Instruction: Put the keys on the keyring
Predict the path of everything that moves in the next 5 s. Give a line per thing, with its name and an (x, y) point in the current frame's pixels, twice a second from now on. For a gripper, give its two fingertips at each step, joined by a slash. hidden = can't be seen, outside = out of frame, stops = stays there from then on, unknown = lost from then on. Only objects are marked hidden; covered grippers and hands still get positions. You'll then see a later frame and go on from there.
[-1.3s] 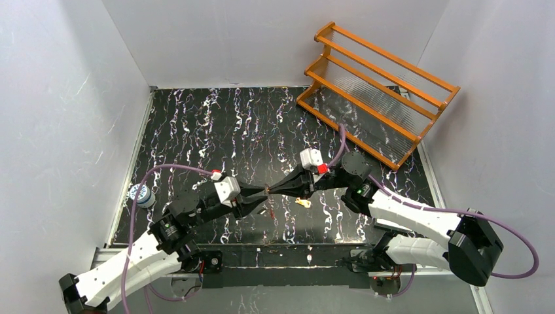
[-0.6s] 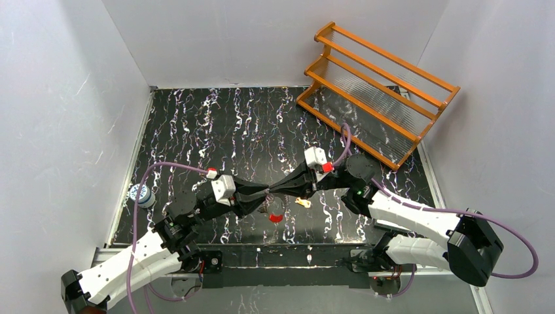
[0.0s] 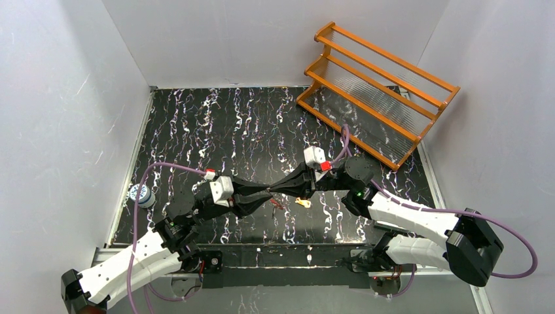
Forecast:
key with red tag: (277, 205) (276, 206) (275, 208) (274, 210) (275, 212) (275, 212) (274, 211) (271, 211) (276, 208) (271, 207) (265, 210)
robot's left gripper: (270, 188)/(272, 193) (265, 187)/(267, 189) (268, 186)/(270, 189) (268, 186)/(268, 186) (269, 185)/(269, 185) (269, 183)/(271, 186) (268, 184)/(268, 185) (269, 184)/(270, 186) (269, 186)/(269, 186) (262, 188)/(262, 188) (258, 188)/(258, 188)
robot's right gripper: (269, 187)/(269, 187) (270, 187)/(270, 187) (270, 186)/(270, 186) (271, 186)/(271, 186) (271, 186)/(271, 186) (272, 187)/(272, 187) (272, 187)/(272, 187) (272, 186)/(272, 186) (273, 190)/(272, 180) (278, 197)/(278, 166) (278, 192)/(283, 163)

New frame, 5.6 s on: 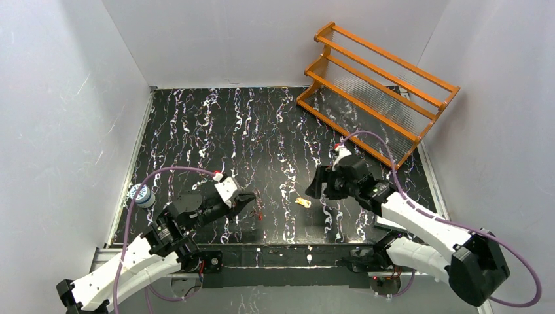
metal keyring: (258, 203) (264, 201) (264, 201) (265, 201) (266, 202) (266, 203) (268, 206) (270, 207) stops
key with red tag: (260, 214) (267, 213) (267, 213) (267, 213) (268, 215) (267, 215) (270, 217) (271, 217) (271, 216) (271, 213) (276, 217)
key with yellow tag: (304, 203) (304, 203) (304, 203) (304, 202) (303, 201) (307, 188) (294, 192) (282, 197) (274, 200) stops
robot's left gripper: (255, 196)/(255, 196) (260, 194)/(260, 194) (260, 194)/(260, 194) (262, 194)/(262, 194) (263, 194)/(263, 194) (264, 195)/(264, 195) (266, 198)/(266, 198) (268, 199)/(268, 199) stops
robot's right gripper: (306, 191)/(323, 191) (314, 208)/(320, 211) (311, 206)/(316, 207) (312, 204)/(313, 204) (308, 202)/(311, 203) (308, 193)/(308, 193) (295, 178)/(295, 178) (280, 194)/(280, 194) (273, 199)/(273, 199) (272, 195)/(272, 195) (273, 189)/(273, 189)

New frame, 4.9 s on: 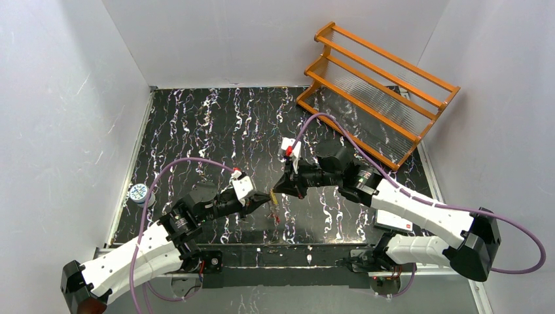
key with red tag: (277, 218) (272, 215) (268, 211) (269, 211) (267, 212) (268, 213) (270, 213) (272, 214) (273, 211) stops

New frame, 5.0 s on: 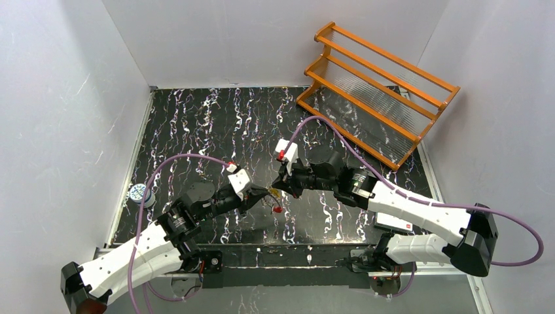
key with red tag: (277, 210) (276, 211) (277, 211) (281, 211) (282, 211) (281, 213) (278, 214) (276, 215) (274, 215) (273, 217) (274, 221)
key with yellow tag: (275, 192) (276, 192) (277, 193) (277, 193) (277, 194) (277, 195) (276, 197) (276, 199) (276, 200) (276, 202) (276, 206)
robot's right gripper: (273, 183)/(273, 183) (273, 181)/(273, 181) (274, 183)/(274, 183) (276, 185)/(276, 185) (276, 185)/(276, 185) (276, 187)/(276, 187) (276, 190)/(276, 190) (275, 191)/(275, 191) (274, 193)/(274, 193) (273, 195)/(277, 188) (279, 199)/(287, 179)

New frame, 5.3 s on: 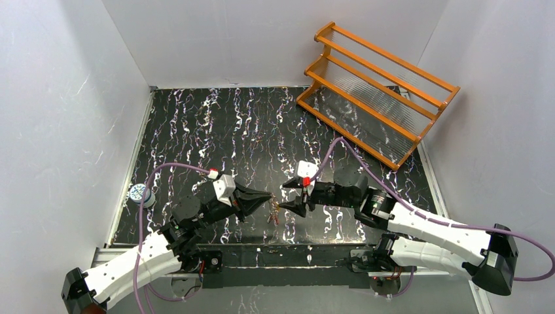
robot's left gripper: (271, 195)/(271, 195) (271, 196)/(271, 196) (272, 196)/(272, 196) (272, 196)/(272, 196) (270, 196)/(271, 199) (272, 194)/(274, 200) (277, 204)/(277, 204) (277, 202)/(277, 203) (275, 202)/(275, 202) stops
robot's right gripper: (278, 204)/(282, 185) (274, 198)/(275, 190) (272, 198)/(273, 191) (273, 196)/(273, 196) (275, 198)/(275, 198) (275, 200)/(275, 200) (276, 202)/(276, 202) (276, 202)/(276, 202) (275, 206)/(276, 186) (275, 199)/(277, 183) (270, 203)/(269, 192)

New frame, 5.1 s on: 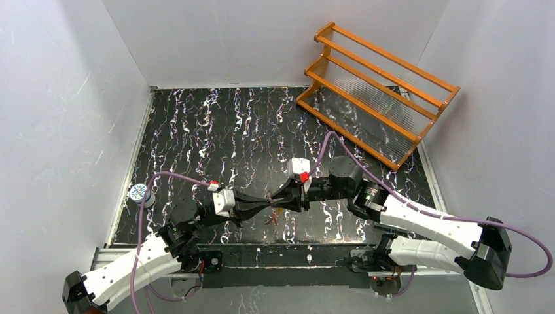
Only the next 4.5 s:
key with red tag: (274, 219) (270, 222) (271, 223) (272, 225) (274, 225) (274, 224) (271, 218) (275, 215) (270, 213) (264, 210)
key with yellow tag: (278, 210) (278, 210) (279, 209) (280, 208) (280, 208) (278, 207) (272, 202) stops
robot's right gripper: (271, 204)/(271, 196) (272, 200)/(272, 200) (274, 200)/(274, 200) (273, 200)/(273, 200) (272, 201)/(272, 201) (273, 201)/(273, 201) (275, 195)/(277, 175) (275, 196)/(272, 181) (273, 195)/(272, 188) (274, 195)/(274, 195)

